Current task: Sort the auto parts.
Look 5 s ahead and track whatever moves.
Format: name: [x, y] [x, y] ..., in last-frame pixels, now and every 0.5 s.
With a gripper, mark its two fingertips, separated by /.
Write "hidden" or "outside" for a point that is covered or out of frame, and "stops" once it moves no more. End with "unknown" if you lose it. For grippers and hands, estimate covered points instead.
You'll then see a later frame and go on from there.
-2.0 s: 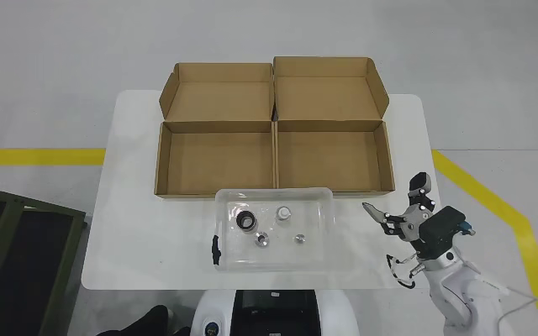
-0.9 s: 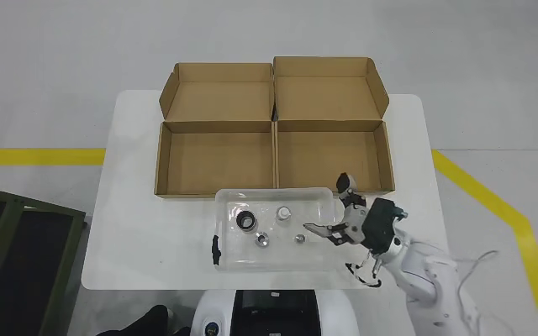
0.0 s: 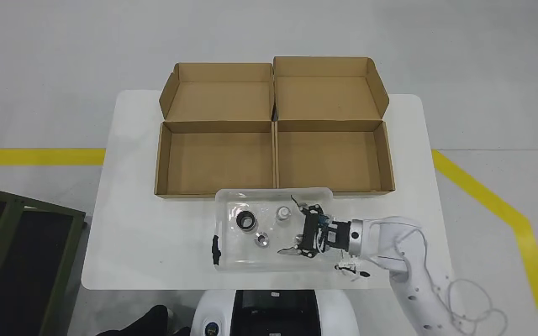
small white bottle: [283, 214] [283, 214] [283, 214] [279, 213] [279, 212] [277, 221] [279, 221] [278, 220] [277, 220] [277, 216] [280, 195]
robot's right gripper: [279, 254]/[290, 197] [280, 248]/[289, 199] [278, 229]/[284, 202] [277, 220]/[281, 204] [276, 219]/[281, 202] [277, 230]/[281, 214] [281, 228]/[284, 215] [277, 243]/[288, 192] [272, 241]/[282, 194] [268, 225]/[271, 209] [267, 202]/[273, 184]

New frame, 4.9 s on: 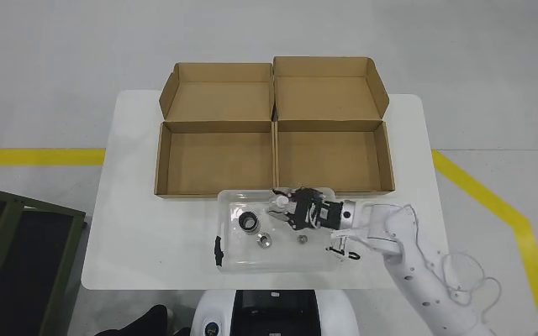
small white bottle: [279, 202] [282, 163] [313, 113] [334, 100] [298, 138] [301, 155] [303, 154] [303, 155] stops
robot's right gripper: [268, 210]/[273, 192] [269, 168]/[279, 147] [299, 116]/[313, 93] [321, 103]/[337, 79] [286, 142]/[298, 122] [291, 156]/[300, 142] [293, 156]/[301, 143] [293, 157]/[301, 145] [290, 164]/[306, 137] [292, 163]/[318, 109] [283, 225]/[293, 160]

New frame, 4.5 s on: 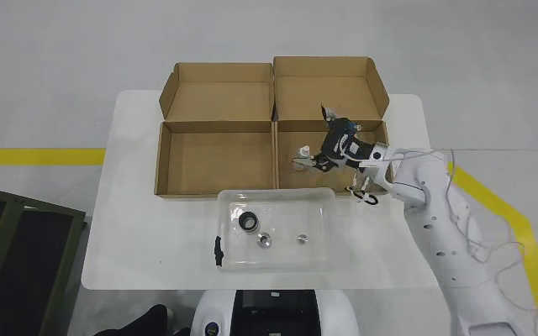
small metal fitting with yellowish end: [302, 239] hidden hidden hidden hidden [302, 239] [302, 239] [298, 237] [293, 213] [288, 183] [287, 154]
robot's right gripper: [292, 163]/[318, 109] [283, 225]/[293, 160] [288, 263]/[285, 199] [304, 265]/[300, 207] [304, 260]/[298, 211] [302, 253]/[294, 220] [304, 252]/[296, 228] [300, 242]/[298, 235] [278, 231]/[278, 222] [260, 206]/[263, 196] [285, 157]/[289, 147]

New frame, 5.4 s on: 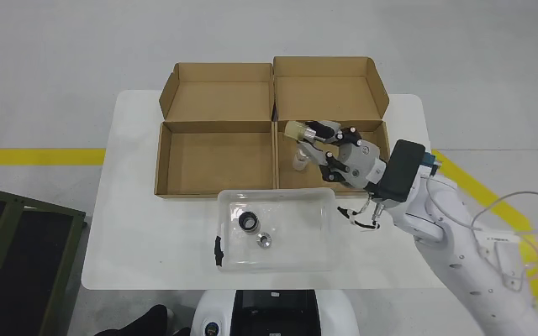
small metal fitting with yellowish end: [303, 132] [313, 133] [318, 154] [331, 171] [333, 170] [330, 161] hidden hidden [323, 164] stops
robot's right gripper: [301, 137]/[306, 126] [311, 136]/[317, 125] [314, 157]/[319, 148] [330, 174]/[333, 167] [330, 172]/[332, 165] [327, 164]/[329, 158] [322, 167]/[323, 161] [317, 177]/[327, 139] [320, 169]/[340, 119] [298, 212]/[310, 151] [276, 249]/[281, 186]

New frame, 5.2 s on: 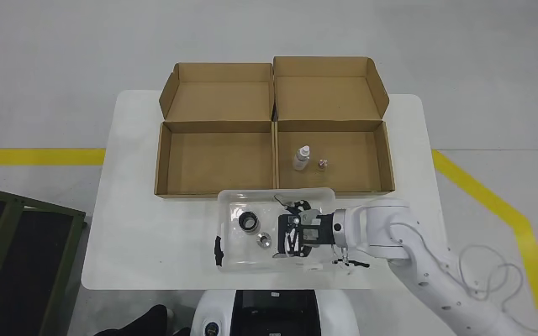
shiny metal bushing: [264, 240] [264, 240] [264, 240] [264, 240] [264, 240] [262, 234] [260, 216] [270, 187] [283, 160] [273, 162] [263, 164]
robot's right gripper: [275, 258]/[277, 197] [275, 266]/[275, 211] [268, 261]/[267, 218] [263, 254]/[262, 228] [260, 247]/[259, 232] [259, 241]/[259, 224] [256, 224]/[258, 206] [263, 195]/[267, 175] [280, 162]/[288, 141] [298, 145]/[307, 122] [260, 169]/[267, 147]

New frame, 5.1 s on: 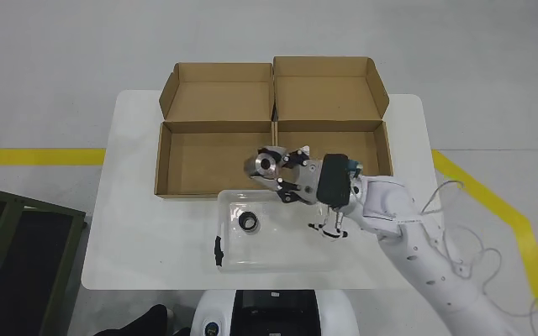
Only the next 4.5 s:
shiny metal bushing: [261, 165] [247, 165] [233, 166] [219, 167] hidden hidden hidden hidden [224, 171] [224, 170]
robot's right gripper: [252, 173]/[259, 153] [238, 176]/[243, 159] [233, 174]/[236, 159] [216, 175]/[218, 161] [211, 180]/[213, 166] [213, 173]/[214, 159] [217, 172]/[218, 159] [220, 179]/[221, 157] [209, 162]/[210, 129] [219, 181]/[220, 140]

